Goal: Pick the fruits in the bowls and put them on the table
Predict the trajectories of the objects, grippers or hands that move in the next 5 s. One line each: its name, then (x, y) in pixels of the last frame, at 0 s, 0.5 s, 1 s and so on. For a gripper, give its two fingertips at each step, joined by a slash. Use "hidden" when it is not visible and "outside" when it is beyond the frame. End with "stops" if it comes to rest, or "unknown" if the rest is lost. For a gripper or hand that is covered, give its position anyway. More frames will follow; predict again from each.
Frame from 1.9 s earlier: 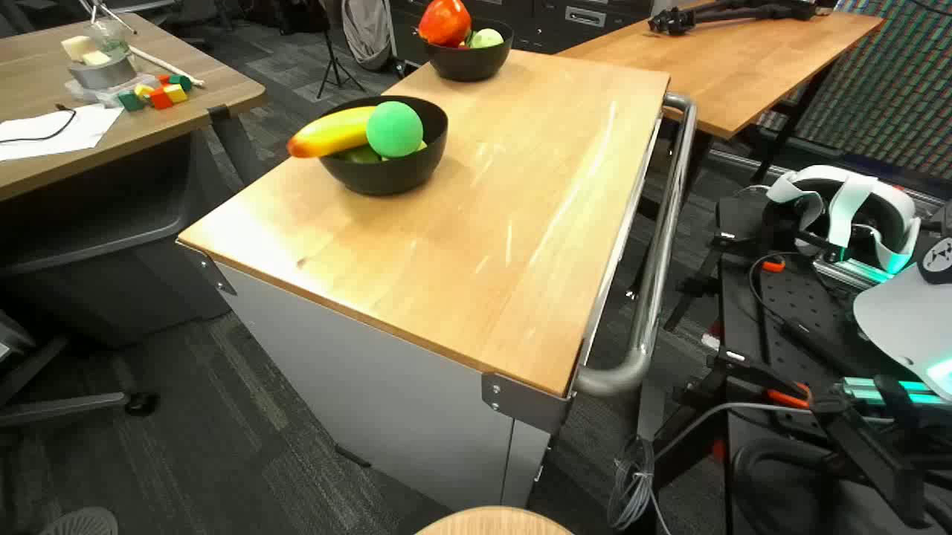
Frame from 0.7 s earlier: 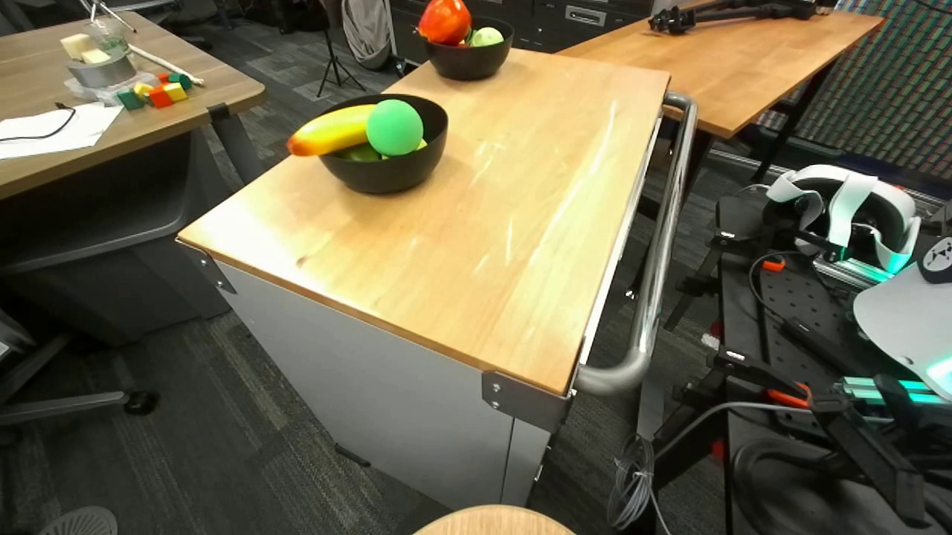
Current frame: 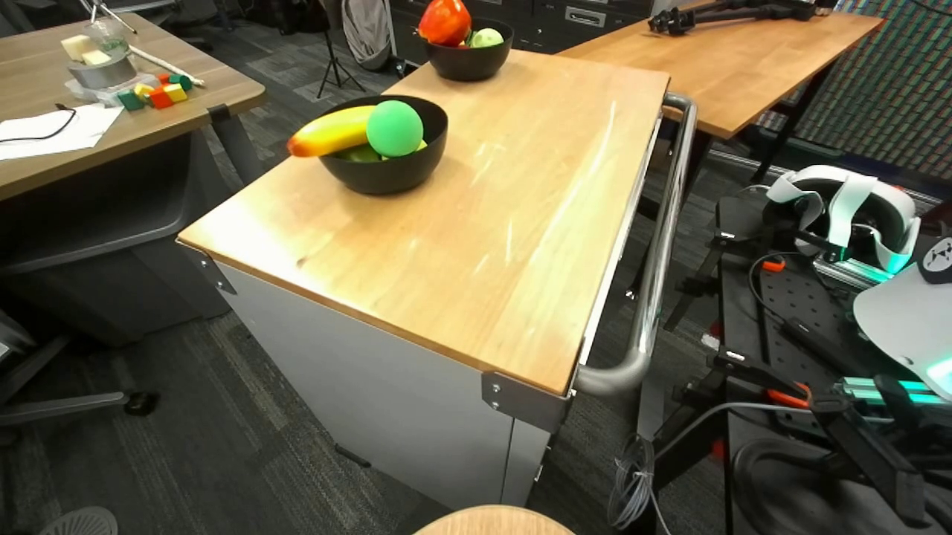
green ball: (394, 128) (394, 128) (394, 128) (392, 103) (390, 79) (414, 85) (467, 167) (482, 212) (487, 222) (492, 223) (497, 224)
gripper: outside (468, 46)/(415, 68) (426, 97)/(370, 124) (414, 118)/(377, 140) (407, 106)/(377, 120) (435, 55)/(402, 76) (488, 160)/(464, 188) (497, 179)/(466, 219) (522, 55)/(502, 98) outside outside/(383, 12)

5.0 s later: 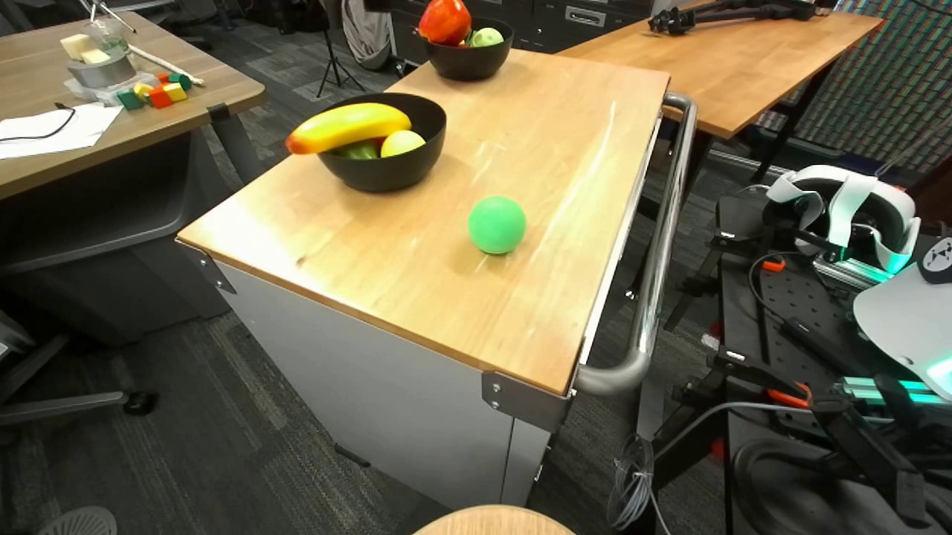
yellow banana: (348, 126) (348, 126) (348, 127) (348, 128) (348, 128) (348, 125) (343, 107) (322, 34) (419, 4) (461, 48) (454, 94)
gripper: outside/(383, 12) (372, 17)/(358, 56) (374, 41)/(384, 79) (370, 65)/(380, 102) (349, 87)/(354, 126) (344, 122)/(346, 155) (336, 118)/(336, 135) (303, 49)/(301, 66) outside (448, 46)/(438, 56) (455, 87)/(445, 101)

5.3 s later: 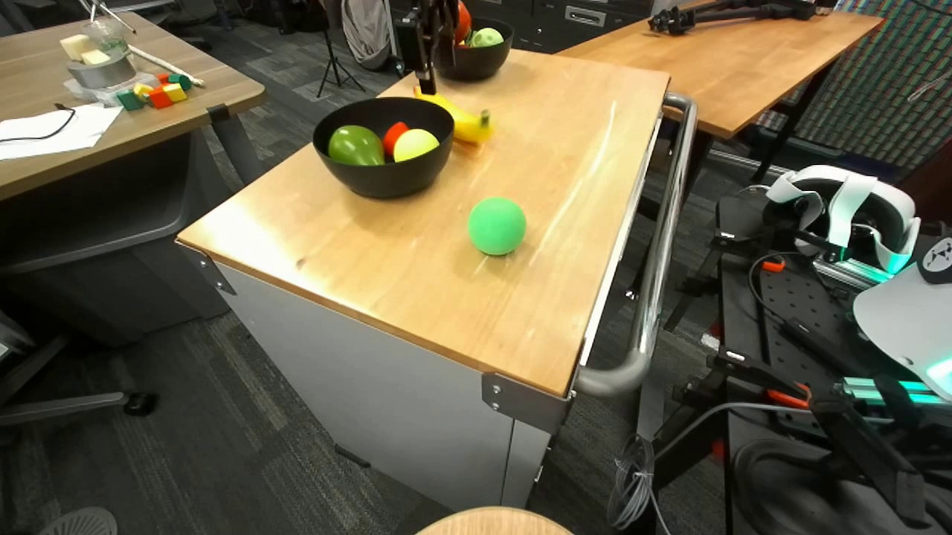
yellow banana: (445, 117) (436, 130) (431, 138) stops
yellow lemon: (415, 149) (415, 149) (415, 149) (415, 149) (415, 149) (421, 149) (390, 136) (349, 119) (388, 96) (448, 70) (499, 152)
dark green avocado: (357, 149) (357, 149) (357, 149) (357, 149) (356, 149) (358, 149) (339, 149) (316, 150) stops
red strawberry: (397, 140) (397, 140) (397, 140) (397, 140) (397, 140) hidden hidden (348, 146) stops
black bowl: (384, 147) (384, 147) (384, 147) (384, 147) (384, 147) (386, 148) (367, 148) (343, 147) stops
gripper: (448, 70)/(432, 95) (388, 21)/(353, 35) (396, 51)/(367, 67) (397, 96)/(374, 118) (406, 130)/(388, 156) (426, 146)/(409, 172) (428, 160)/(415, 181) (357, 132)/(337, 151) (379, 106)/(359, 125) (444, 62)/(435, 84) (497, 168)/(497, 192)

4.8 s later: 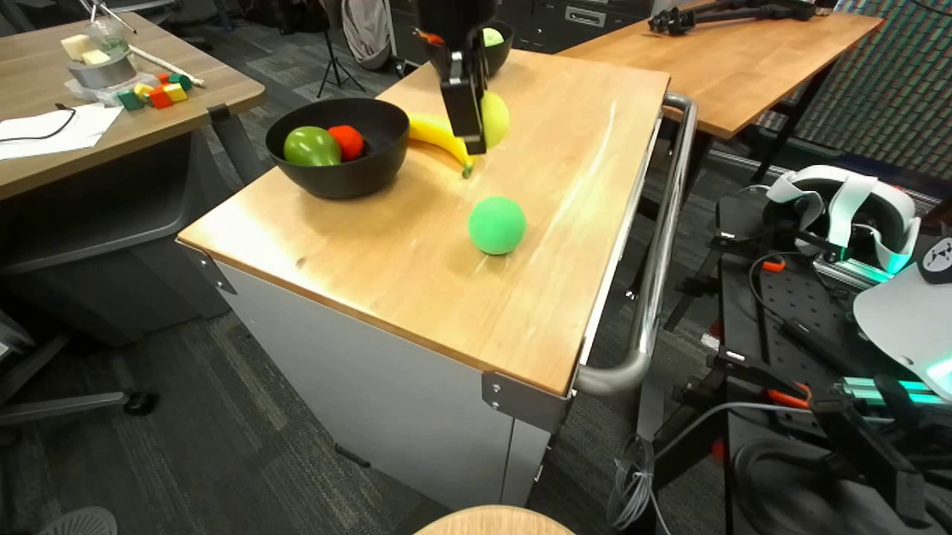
yellow lemon: (485, 119) (508, 176) stops
dark green avocado: (312, 150) (312, 150) (312, 150) (312, 150) (312, 150) (312, 150) (312, 150) (312, 150) (313, 149) (326, 144) (310, 122)
red strawberry: (345, 143) (345, 143) (345, 143) (345, 143) (345, 143) (345, 143) (345, 143) (345, 142) (347, 141) (366, 147) (366, 152)
gripper: (480, 131)/(478, 155) (500, 179)/(502, 212) (437, 75)/(434, 117) outside (385, 36)/(336, 48) (376, 91)/(314, 104) (366, 117)/(312, 135) (338, 124)/(289, 148) (324, 131)/(283, 161) (344, 147)/(312, 176) (317, 134)/(286, 160)

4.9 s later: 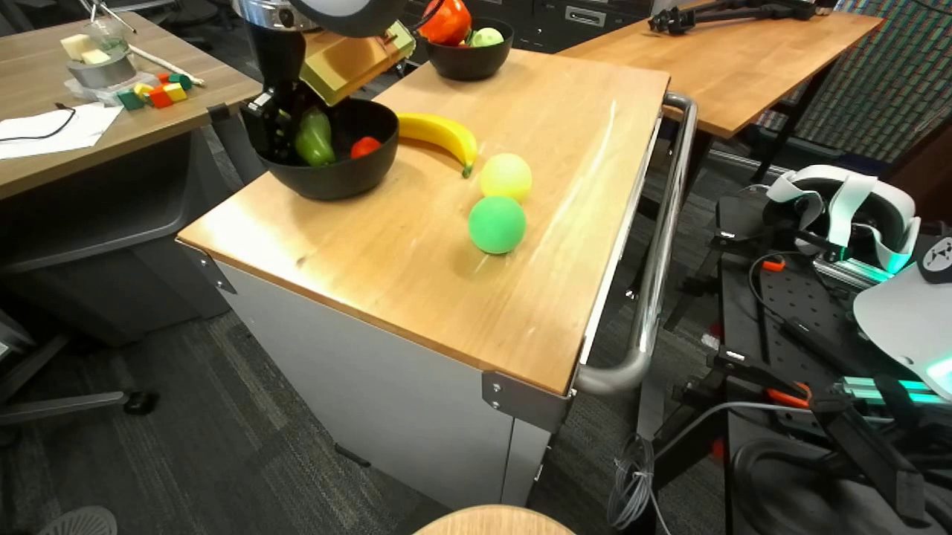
dark green avocado: (312, 137) (296, 28) (415, 36) (435, 92) (442, 85) (448, 79) (468, 67) (497, 84) (490, 107) (485, 123) (485, 123)
gripper: (324, 140)/(293, 166) (301, 32)/(260, 50) (421, 50)/(389, 60) (436, 100)/(413, 119) (444, 92)/(421, 111) (450, 96)/(425, 110) (466, 76)/(439, 87) (505, 96)/(482, 114) (487, 94)/(455, 122) (404, 24)/(359, 47) (347, 52)/(295, 73)

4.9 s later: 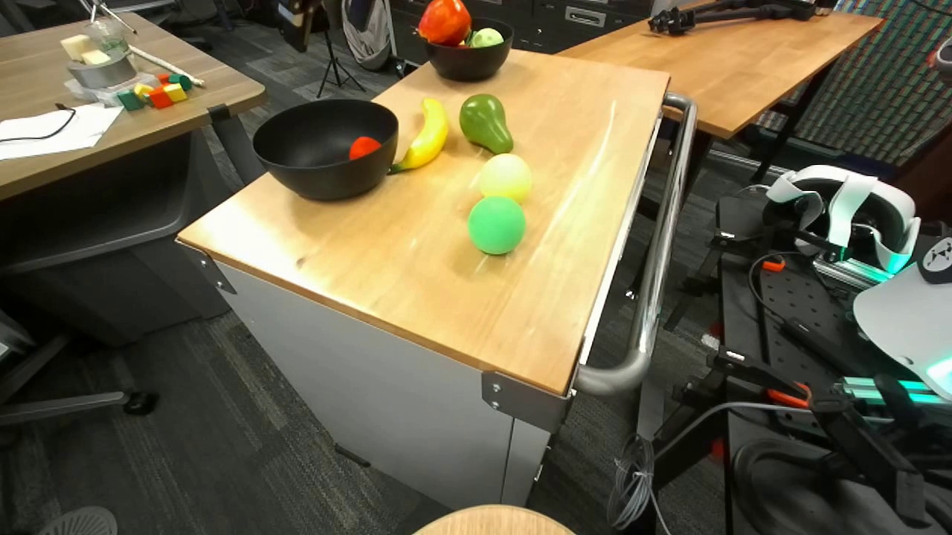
red strawberry: (366, 152) (366, 152) (367, 153) (371, 156) (376, 144) (399, 95) (422, 46) (509, 137) (522, 152) stops
gripper: (353, 29)/(297, 49) (337, 101)/(307, 116) (351, 122)/(306, 152) (375, 162)/(342, 197) (375, 152)/(356, 173) (341, 87)/(320, 109) (412, 48)/(397, 70) (501, 142)/(494, 165) (508, 138)/(502, 168) (491, 94)/(477, 134) (489, 73)/(472, 100)

